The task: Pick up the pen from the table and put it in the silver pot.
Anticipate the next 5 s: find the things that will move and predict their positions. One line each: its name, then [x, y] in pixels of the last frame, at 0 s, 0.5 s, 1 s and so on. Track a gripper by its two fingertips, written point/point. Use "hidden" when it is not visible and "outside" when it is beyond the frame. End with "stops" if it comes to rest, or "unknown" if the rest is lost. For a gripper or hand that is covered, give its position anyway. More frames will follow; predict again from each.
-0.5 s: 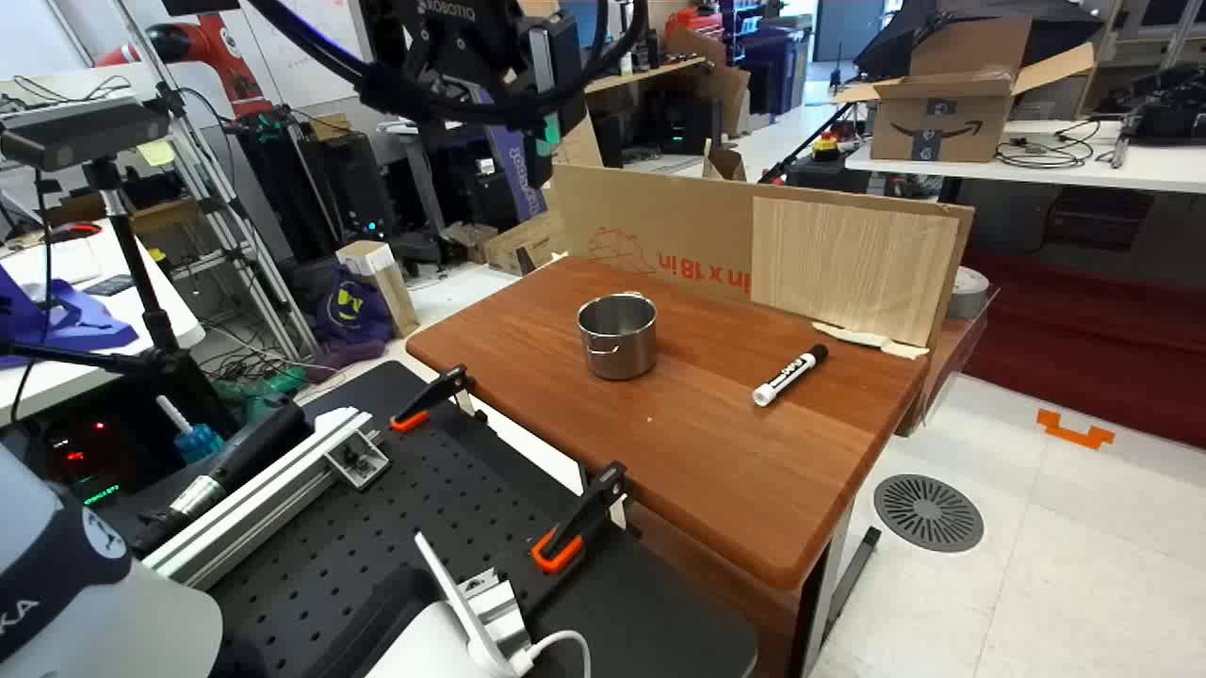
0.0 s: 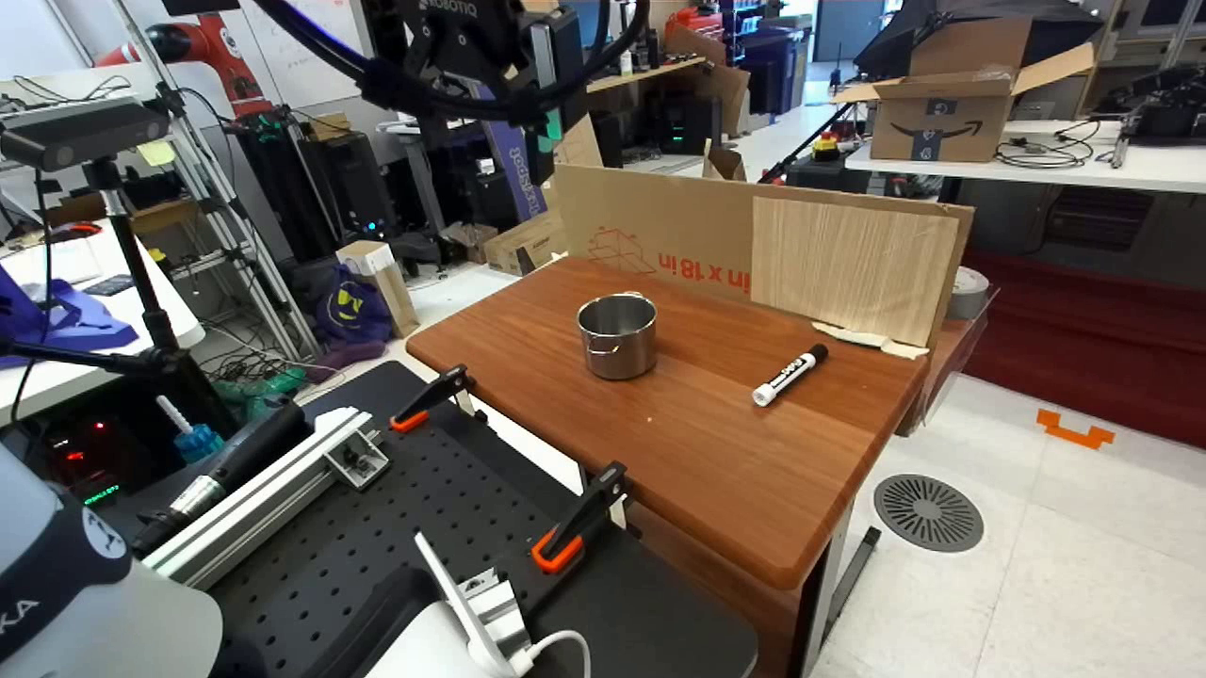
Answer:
black and white marker pen: [790, 375] [790, 375] [790, 375] [790, 375] [790, 375] [790, 375] [790, 375] [790, 375] [790, 375] [797, 366] [783, 346]
gripper: [540, 179]/[443, 148] [569, 187]/[475, 156] [665, 192]/[574, 156] [740, 242]/[653, 203] [793, 288]/[713, 247] [820, 318]/[748, 277] [835, 351]/[765, 312] [834, 372]/[767, 336] [829, 383]/[783, 358] [822, 367]/[808, 360] [834, 330]/[820, 324]

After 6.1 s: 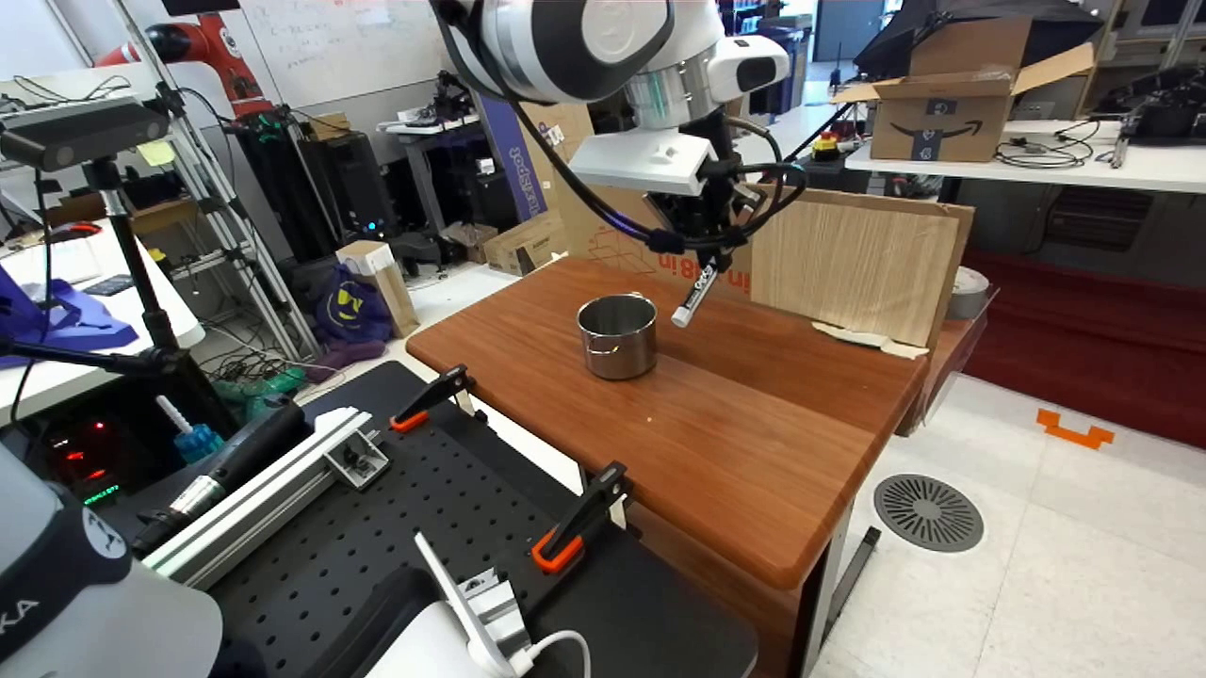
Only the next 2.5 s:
black and white marker pen: [701, 286] [669, 271] [643, 278] [622, 297] [629, 309] [628, 314]
gripper: [723, 267]/[709, 265] [692, 250]/[679, 248] [662, 253]/[649, 252] [639, 273]/[626, 272] [642, 283]/[628, 282] [664, 276]/[615, 274]

